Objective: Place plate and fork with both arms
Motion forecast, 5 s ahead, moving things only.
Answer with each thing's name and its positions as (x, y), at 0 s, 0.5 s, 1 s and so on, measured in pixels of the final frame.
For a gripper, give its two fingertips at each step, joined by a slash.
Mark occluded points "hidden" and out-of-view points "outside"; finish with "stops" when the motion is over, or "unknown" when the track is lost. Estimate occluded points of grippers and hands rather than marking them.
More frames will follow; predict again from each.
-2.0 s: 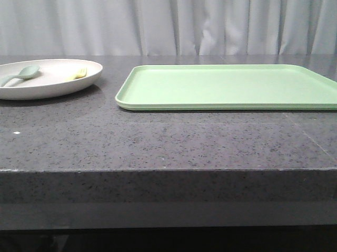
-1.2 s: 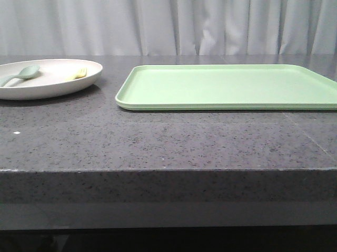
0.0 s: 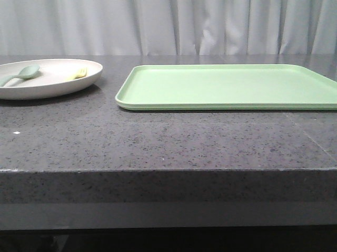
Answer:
cream round plate: (43, 79) (43, 79) (43, 79) (43, 79) (43, 79) (43, 79) (43, 79) (43, 79) (44, 78) (49, 76) (61, 67)
yellow plastic fork: (76, 75) (76, 75) (76, 75) (76, 75) (76, 75) (76, 75) (76, 75) (76, 75) (77, 75) (81, 75) (94, 65)
pale green spoon: (19, 75) (19, 75) (19, 75) (19, 75) (19, 75) (19, 75) (19, 75) (19, 75) (20, 74) (25, 72) (36, 64)
robot's left gripper: outside outside outside outside outside outside outside outside outside outside (8, 63)/(9, 62)

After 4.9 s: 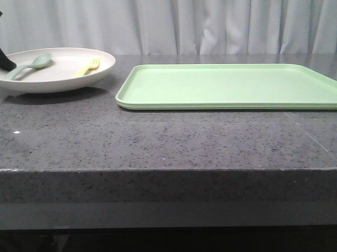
cream round plate: (54, 70) (90, 55) (181, 32) (200, 48) (218, 63) (236, 79) stops
yellow plastic fork: (86, 69) (127, 49) (211, 30) (227, 46) (243, 62) (259, 78) stops
pale green spoon: (28, 66) (67, 54) (154, 30) (172, 44) (190, 59) (209, 73) (203, 74) stops
robot's left gripper: (3, 68)/(4, 67) (46, 60)/(47, 59) (128, 38)/(129, 36) (184, 58)/(185, 57) (178, 70)/(179, 69) (173, 75)/(181, 70) (154, 68)/(172, 64) outside outside outside outside
robot's right gripper: outside outside outside outside outside outside outside outside outside outside (296, 3)/(322, 5)

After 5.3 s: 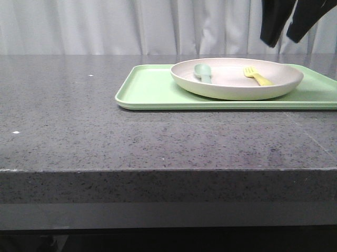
yellow plastic fork: (259, 78) (259, 78) (260, 78) (260, 79) (259, 78) (265, 58) (309, 17) (327, 54) (325, 77) (322, 88) (322, 88)
robot's right gripper: (273, 34)/(297, 34) (259, 60)/(281, 60) (247, 67)/(266, 67) (249, 73)/(265, 73) (251, 74)/(260, 74) (254, 57)/(262, 58) (307, 2)/(316, 2) (332, 53)/outside (320, 78)/(330, 79) (310, 82)/(334, 83) (314, 29)/outside

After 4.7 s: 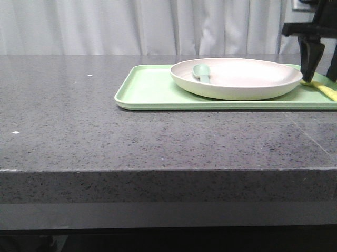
robot's right gripper: (310, 74)/(334, 76) outside outside outside outside outside outside outside outside stops

